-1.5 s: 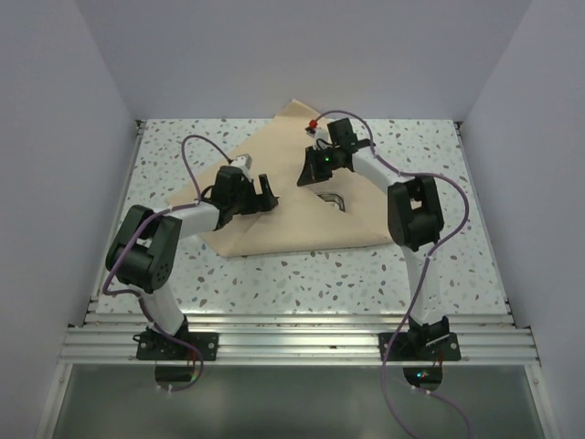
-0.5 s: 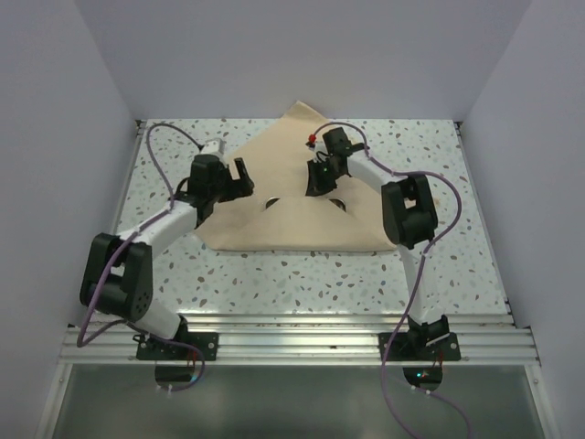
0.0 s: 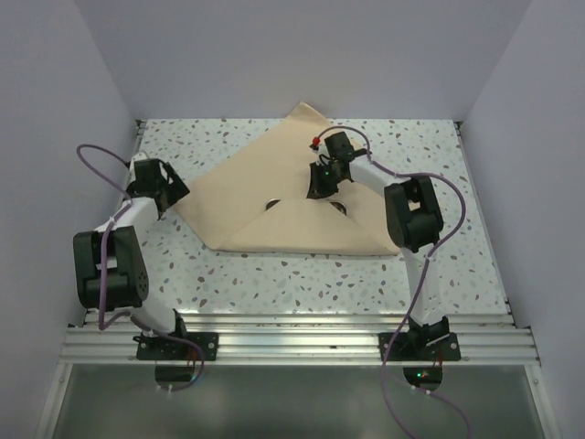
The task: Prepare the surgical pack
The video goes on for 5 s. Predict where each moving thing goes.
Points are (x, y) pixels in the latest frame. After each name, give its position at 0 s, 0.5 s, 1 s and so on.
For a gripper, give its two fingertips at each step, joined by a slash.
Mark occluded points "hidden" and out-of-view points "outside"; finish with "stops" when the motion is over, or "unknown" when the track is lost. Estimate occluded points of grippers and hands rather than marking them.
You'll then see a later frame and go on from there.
beige wrapping cloth: (301, 194) (301, 194) (301, 194) (301, 193) (315, 193) (329, 193) (333, 191) (333, 191) (335, 192) (338, 193) (340, 193)
robot's left gripper: (159, 206)/(183, 191) (165, 208)/(180, 197) (175, 198)/(175, 198) (192, 162)/(192, 162) (262, 151)/(262, 151) (309, 154)/(309, 154) (330, 153)/(330, 153) (334, 151)/(334, 151) (330, 154)/(330, 154) (335, 155)/(335, 155) (346, 168)/(346, 168)
robot's right gripper: (308, 201)/(308, 201) (308, 201)/(308, 201) (308, 201)/(308, 201) (308, 202)/(308, 202) (308, 202)/(308, 202) (308, 203)/(308, 203) (308, 203)/(308, 203) (308, 203)/(308, 203) (308, 202)/(308, 202) (311, 197)/(317, 198) (356, 174)/(367, 180)

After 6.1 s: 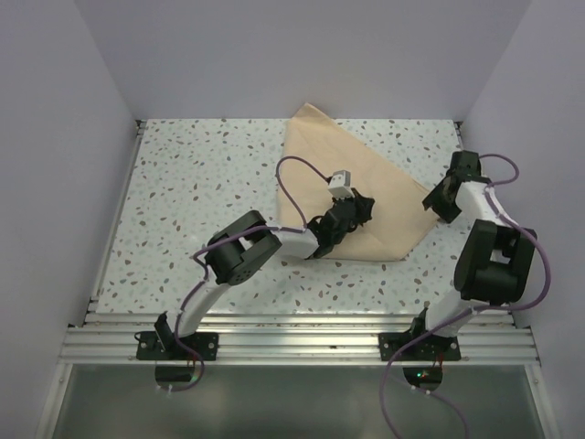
robot's left gripper: (373, 200)/(373, 200) (374, 201)/(375, 201) (375, 203)/(376, 203) (374, 201)/(386, 201) (376, 175)/(397, 178) (268, 189)/(285, 186) (267, 226)/(282, 225) (271, 226)/(286, 226) (274, 224)/(289, 225) stops
robot's right gripper: (428, 209)/(439, 218) (437, 211)/(445, 218) (440, 205)/(449, 212) (443, 206)/(443, 206) (441, 204)/(441, 204) (433, 194)/(433, 194) (414, 177)/(414, 177) (416, 178)/(416, 178) (438, 201)/(446, 208) (439, 204)/(449, 213) (440, 201)/(446, 207)

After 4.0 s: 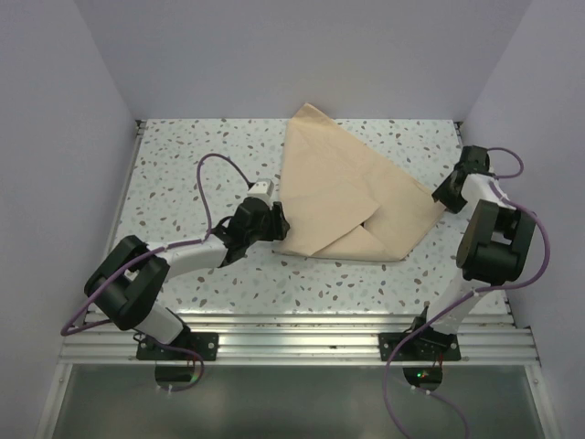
beige wrapping cloth: (344, 195) (344, 195) (343, 194) (343, 193) (342, 193) (341, 192) (338, 191) (326, 189) (315, 187) (306, 185) (298, 183)
robot's right gripper: (437, 201)/(446, 208) (439, 205)/(449, 213) (440, 201)/(446, 206) (437, 197)/(441, 200) (436, 198)/(436, 198) (435, 177)/(435, 177) (402, 179)/(402, 179) (353, 153)/(353, 153) (298, 170)/(298, 170) (281, 192)/(281, 192) (267, 195)/(272, 197)

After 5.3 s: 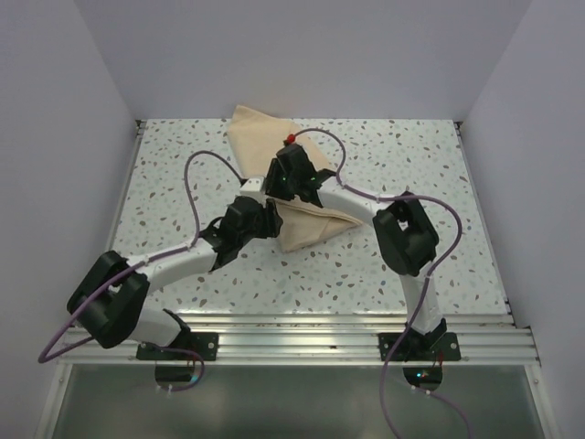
beige wrapping cloth: (295, 182) (295, 182) (295, 182) (295, 182) (295, 182) (292, 181) (292, 180) (290, 180) (287, 181) (285, 181) (291, 204)
robot's left gripper: (267, 218)/(281, 220) (253, 208)/(276, 207) (258, 199)/(282, 198) (262, 199)/(280, 198) (267, 195)/(268, 195) (260, 187)/(261, 187) (261, 183)/(261, 183) (259, 176)/(260, 176) (258, 175)/(259, 175) (254, 185)/(255, 185) (259, 209)/(260, 209)
robot's right gripper: (261, 191)/(270, 193) (283, 166)/(293, 169) (323, 171)/(334, 173) (351, 197)/(360, 199) (346, 204)/(352, 204) (332, 219)/(341, 219) (332, 212)/(345, 212) (326, 212)/(339, 211) (326, 211)/(333, 211) (325, 214)/(327, 214) (331, 248)/(333, 248)

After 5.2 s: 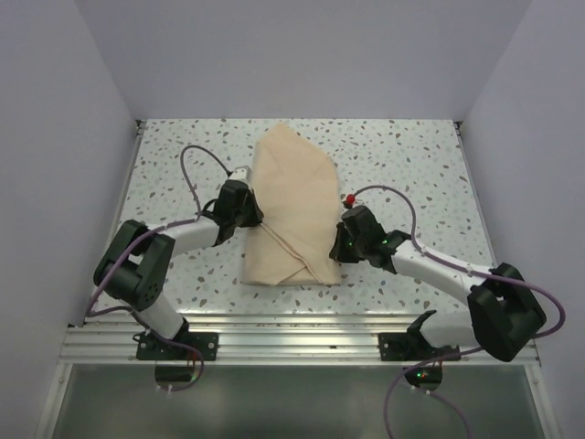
robot's left gripper: (259, 213)/(260, 213) (231, 206)/(248, 203) (256, 154)/(265, 153) (270, 166)/(273, 165) (259, 163)/(262, 162) (247, 145)/(263, 141) (248, 153)/(262, 149) (253, 153)/(264, 150) (262, 153)/(262, 153) (260, 153)/(261, 153) (259, 140)/(259, 140)
robot's right gripper: (333, 255)/(335, 255) (341, 244)/(353, 244) (338, 186)/(338, 186) (325, 171)/(325, 171) (328, 171)/(328, 171) (329, 159)/(337, 163) (330, 154)/(340, 158) (327, 159)/(336, 163) (326, 162)/(327, 163) (326, 163)/(326, 164) (328, 150)/(328, 150)

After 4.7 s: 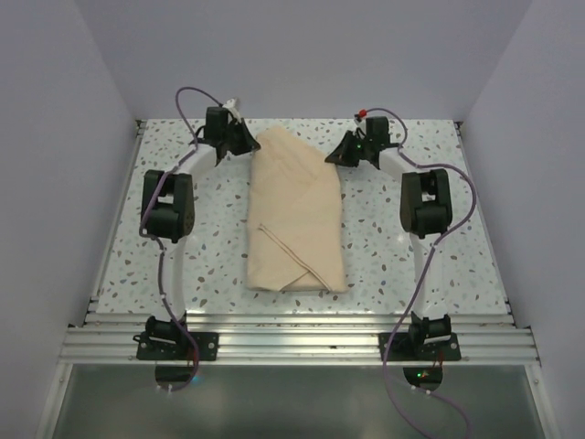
beige wrapping cloth: (295, 216) (296, 210) (298, 220) (299, 233) (299, 246) (300, 253) stops
robot's left gripper: (259, 146)/(259, 146) (259, 146)/(260, 146) (261, 170)/(261, 170) (258, 223)/(258, 223) (255, 249)/(260, 250) (255, 251)/(259, 252) (263, 252)/(264, 253) (262, 252)/(264, 252) (261, 251)/(262, 252) (246, 238)/(258, 240) (271, 286)/(280, 289)
robot's right gripper: (327, 161)/(327, 161) (330, 153)/(330, 153) (336, 176)/(336, 176) (341, 230)/(341, 230) (343, 249)/(353, 250) (332, 230)/(353, 228) (295, 223)/(313, 214) (273, 218)/(288, 206) (271, 216)/(273, 214) (279, 218)/(279, 217) (279, 214)/(279, 214)

